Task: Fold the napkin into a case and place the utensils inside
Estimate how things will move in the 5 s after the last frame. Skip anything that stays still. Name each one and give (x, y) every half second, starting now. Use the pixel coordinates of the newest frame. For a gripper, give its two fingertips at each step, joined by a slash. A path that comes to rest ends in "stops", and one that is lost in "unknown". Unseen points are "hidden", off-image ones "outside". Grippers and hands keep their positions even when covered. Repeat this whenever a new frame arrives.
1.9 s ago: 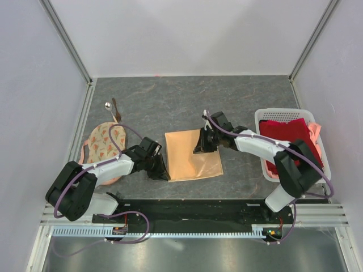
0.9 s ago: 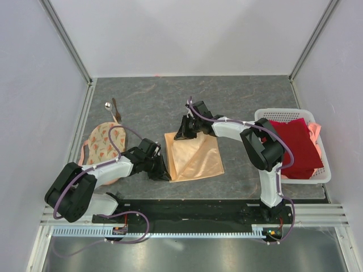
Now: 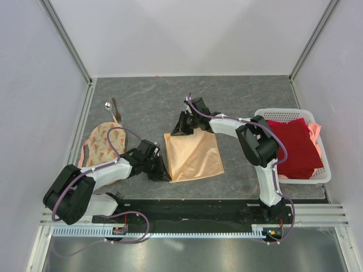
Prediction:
robot's left gripper: (169, 179)/(170, 179) (165, 181)/(168, 180) (168, 170)/(170, 169) (173, 169)/(174, 168) (170, 179)/(171, 179) (171, 179)/(172, 179) (169, 179)/(173, 178) (165, 137)/(169, 135) (164, 137)/(168, 136) stops
robot's right gripper: (173, 134)/(173, 134) (171, 133)/(172, 134) (174, 129)/(180, 131) (200, 123)/(203, 124) (201, 127)/(203, 128) (202, 130)/(203, 131) (202, 134)/(203, 134) (197, 130)/(202, 130) (205, 152)/(207, 152) (204, 151)/(206, 151) (203, 149)/(205, 149)

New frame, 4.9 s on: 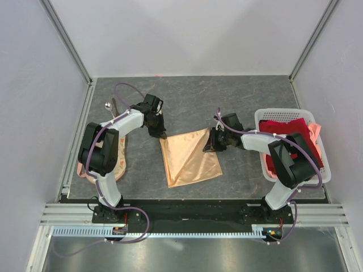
robot's left gripper: (166, 138)/(166, 138) (165, 138)/(165, 138) (164, 139)/(164, 139) (166, 133)/(167, 133) (178, 169)/(178, 169) (173, 179)/(173, 179) (171, 167)/(172, 167) (138, 150)/(143, 147) (135, 154)/(140, 152) stops
robot's right gripper: (204, 150)/(205, 150) (199, 131)/(201, 131) (202, 131)/(203, 131) (202, 132)/(204, 132) (187, 140)/(191, 141) (185, 151)/(188, 151) (184, 153)/(189, 153) (169, 179)/(176, 176) (165, 180)/(172, 177) (164, 186)/(170, 182) (168, 182)/(168, 182)

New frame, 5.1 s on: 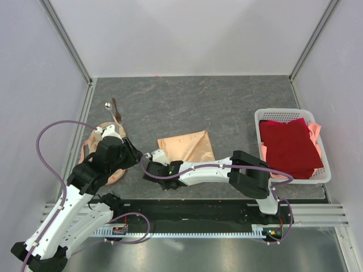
peach cloth napkin: (189, 160) (192, 158) (194, 155) (194, 155) (182, 152) (150, 144) (147, 148) (173, 158) (183, 157) (188, 158) (188, 159)
robot's left gripper: (136, 156)/(142, 153) (150, 152)/(157, 147) (160, 155)/(168, 148) (164, 154)/(171, 148) (168, 146)/(168, 146) (148, 120)/(148, 120) (165, 125)/(165, 125) (196, 140)/(196, 140) (205, 128)/(217, 127) (196, 142)/(203, 143) (204, 173)/(208, 174)
robot's right gripper: (168, 182)/(168, 182) (179, 181)/(179, 181) (182, 176)/(182, 176) (181, 176)/(181, 176) (181, 174)/(181, 174) (149, 163)/(149, 163) (163, 169)/(163, 169) (194, 180)/(194, 180) (207, 182)/(211, 182) (215, 159)/(226, 161) (217, 152)/(224, 153)

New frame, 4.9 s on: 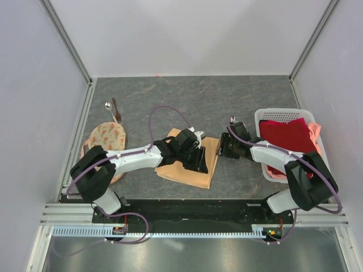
robot's left gripper: (203, 171)/(207, 172) (209, 179)/(211, 179) (212, 179)/(214, 179) (214, 178)/(215, 178) (215, 179)/(215, 179) (210, 156)/(214, 155) (176, 136)/(178, 135) (172, 139)/(173, 138) (168, 137)/(168, 136) (164, 131)/(166, 130) (161, 131)/(163, 130)
robot's right gripper: (218, 153)/(225, 155) (213, 145)/(217, 146) (211, 141)/(218, 142) (210, 139)/(214, 140) (210, 137)/(210, 137) (209, 130)/(218, 130) (210, 159)/(211, 158) (214, 164)/(214, 164) (218, 171)/(218, 171) (219, 171)/(223, 171) (222, 172)/(222, 172)

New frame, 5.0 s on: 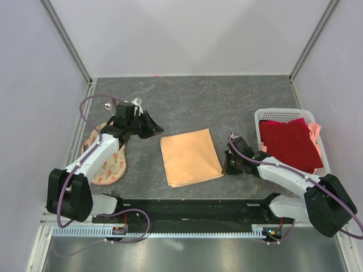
robot's left gripper: (161, 131)/(163, 130) (160, 133)/(161, 132) (144, 134)/(146, 133) (146, 142)/(150, 139) (144, 141)/(148, 138) (145, 141)/(149, 138) (150, 144)/(154, 139) stops
robot's right gripper: (222, 172)/(222, 172) (220, 166)/(229, 166) (176, 176)/(184, 172) (166, 187)/(174, 181) (171, 188)/(178, 183) (175, 183)/(175, 183) (183, 180)/(183, 180) (177, 187)/(182, 184) (171, 185)/(179, 180) (176, 185)/(183, 180) (177, 182)/(178, 182)

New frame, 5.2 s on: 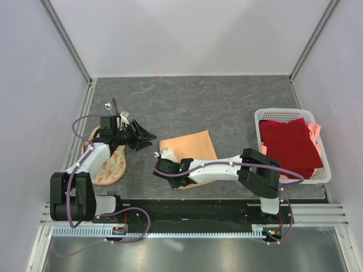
peach cloth napkin: (191, 159) (192, 158) (194, 157) (193, 158) (189, 161) (184, 164) (187, 164) (190, 163) stops
robot's left gripper: (152, 143)/(156, 137) (155, 145)/(160, 139) (158, 149)/(163, 142) (160, 152)/(166, 145) (164, 150)/(165, 148) (156, 147)/(156, 147) (160, 144)/(160, 144) (164, 144)/(164, 144) (165, 141)/(165, 141) stops
robot's right gripper: (177, 181)/(177, 181) (180, 175)/(180, 175) (185, 175)/(185, 175) (184, 170)/(184, 170) (185, 174)/(185, 174) (175, 185)/(175, 185) (176, 187)/(176, 187) (177, 186)/(177, 186) (171, 187)/(178, 185) (176, 149)/(182, 149) (178, 141)/(178, 141)

